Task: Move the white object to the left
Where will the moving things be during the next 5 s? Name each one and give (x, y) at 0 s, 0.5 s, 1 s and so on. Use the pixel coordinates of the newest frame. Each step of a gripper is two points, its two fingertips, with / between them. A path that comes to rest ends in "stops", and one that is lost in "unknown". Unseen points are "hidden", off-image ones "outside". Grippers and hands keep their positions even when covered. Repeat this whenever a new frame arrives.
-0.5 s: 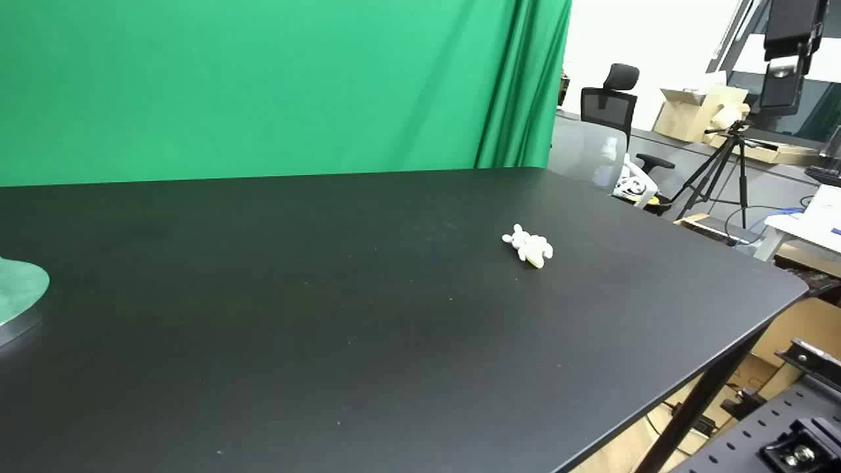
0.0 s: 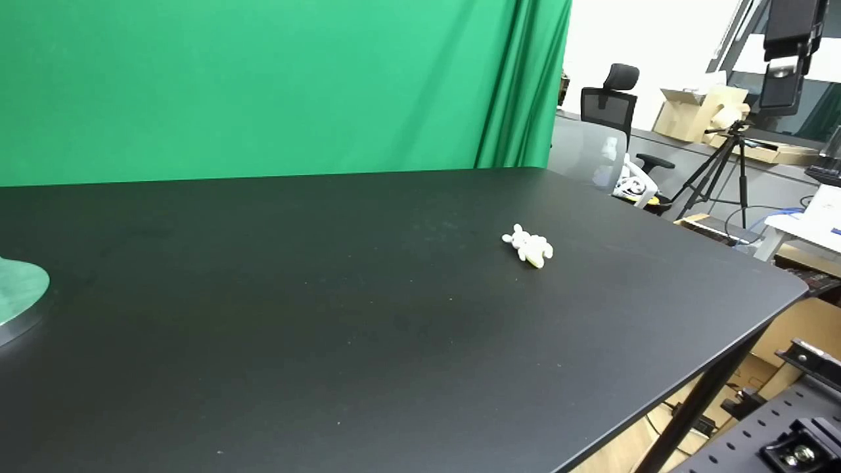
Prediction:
small white toy figure: (528, 246) (528, 246) (528, 246) (528, 246) (528, 246) (528, 246) (528, 246) (528, 246) (515, 228) (498, 205) (468, 211)
gripper: (781, 112)/(778, 105) (776, 114)/(771, 107) (699, 133)/(671, 137) (609, 156)/(575, 163) (557, 186)/(522, 192) (554, 196)/(520, 205) (545, 219)/(512, 232) (540, 247)/(512, 258) (526, 251)/(514, 255) (502, 215)/(492, 221) (438, 193)/(428, 199)

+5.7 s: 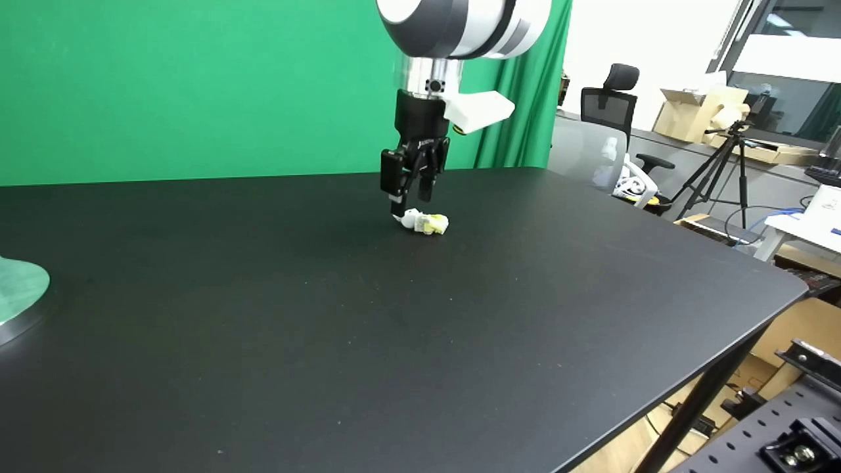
small white toy figure: (422, 222) (422, 222) (422, 222) (422, 222) (422, 222) (415, 221) (406, 220) (393, 227) (409, 242) (463, 251) (484, 254)
gripper: (422, 200)/(399, 214) (443, 191)/(421, 208) (458, 189)/(451, 206) (440, 195)/(432, 213) (434, 214)/(427, 228) (421, 221)/(416, 227) (414, 217)/(408, 223) (401, 229)/(390, 234) (409, 245)/(391, 250) (493, 245)/(467, 251) (534, 217)/(487, 231)

